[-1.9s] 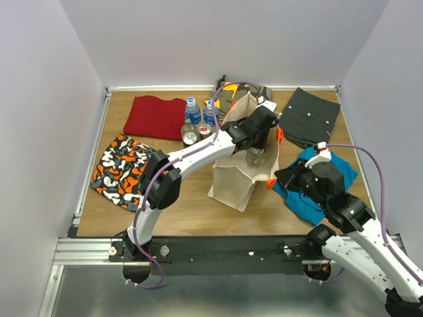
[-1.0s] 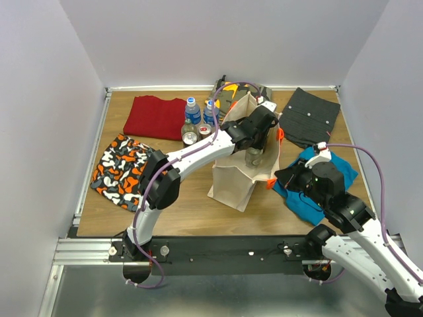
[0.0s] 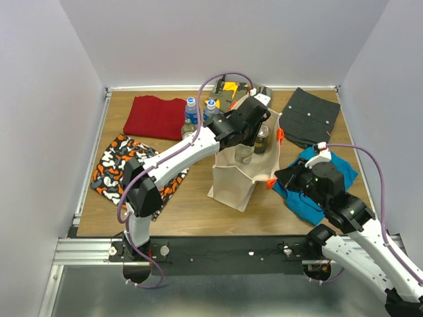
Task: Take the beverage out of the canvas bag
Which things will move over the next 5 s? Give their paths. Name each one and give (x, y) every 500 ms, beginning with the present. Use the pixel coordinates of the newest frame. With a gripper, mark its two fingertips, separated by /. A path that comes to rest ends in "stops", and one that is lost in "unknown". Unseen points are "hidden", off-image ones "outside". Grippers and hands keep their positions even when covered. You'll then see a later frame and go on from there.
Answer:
clear glass bottle: (245, 149) (247, 145) (244, 141) (243, 132) (231, 129) (216, 125) (196, 131) (194, 141) (201, 144) (207, 147) (210, 150)
robot's left gripper: (245, 135)/(252, 138) (246, 129)/(253, 132) (243, 125)/(250, 129) (239, 113)/(247, 116) (228, 109)/(236, 112) (208, 103)/(217, 106) (190, 109)/(199, 111) (191, 121)/(199, 123) (199, 126)/(207, 127) (204, 133)/(211, 134) (207, 133)/(214, 135)

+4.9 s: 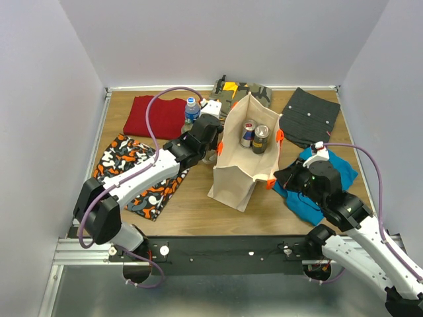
robot's left gripper: (207, 134)/(214, 135) (209, 135)/(215, 136) (208, 136)/(214, 138) (206, 136)/(213, 137) (206, 136)/(213, 137) (200, 129)/(216, 131) (185, 122)/(209, 121) (205, 113)/(229, 116) (224, 120)/(247, 126) (242, 117)/(264, 125) (247, 126)/(267, 134)

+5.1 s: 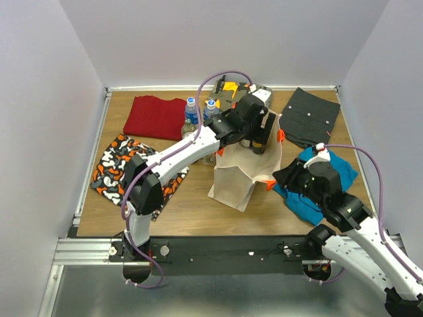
robot's left gripper: (247, 128)/(267, 136) (248, 129)/(268, 136) (254, 127)/(272, 133) (254, 129)/(271, 136) (257, 130)/(275, 137) (259, 130)/(274, 136) (258, 130)/(273, 136) stops

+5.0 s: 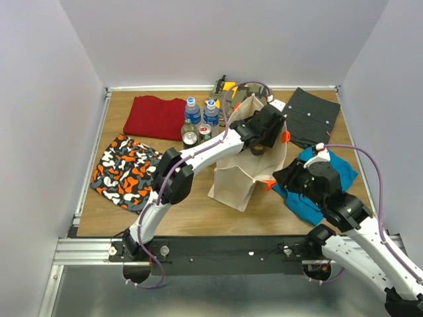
black and yellow can: (259, 141) (255, 144) (256, 141) (256, 141) (256, 144) (256, 145) (254, 142) (249, 139) (239, 134) (225, 129) (207, 126)
robot's left gripper: (257, 133)/(270, 139) (255, 134)/(267, 141) (255, 131)/(268, 138) (256, 130)/(269, 136) (255, 131)/(268, 138) (254, 132)/(268, 139) (250, 128)/(265, 136) (245, 125)/(260, 132) (232, 115)/(248, 123) (214, 110)/(232, 117) (195, 109)/(214, 115)

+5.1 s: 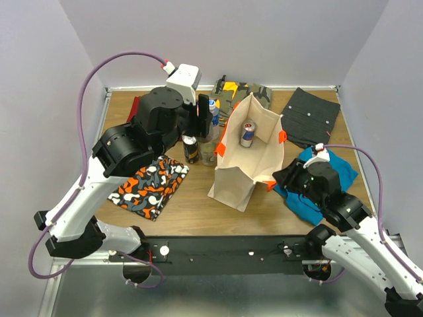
black and yellow can: (203, 125) (192, 136) (193, 151) (194, 162) stops
robot's left gripper: (192, 109)/(211, 114) (185, 120)/(204, 125) (187, 137)/(205, 141) (190, 150)/(206, 153) (188, 153)/(203, 154) (189, 157)/(204, 158) (191, 154)/(205, 154) (191, 154)/(205, 154) (187, 154)/(207, 154) (182, 148)/(204, 148) (178, 136)/(202, 135)

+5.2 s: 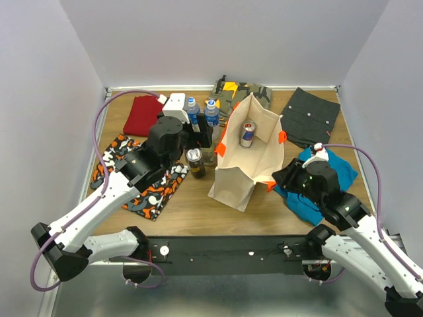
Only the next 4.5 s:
robot's left gripper: (187, 127)/(212, 128) (231, 119)/(253, 129) (249, 125)/(268, 137) (245, 135)/(262, 145) (241, 131)/(259, 139) (239, 127)/(257, 131) (240, 125)/(258, 127) (239, 127)/(256, 128) stops

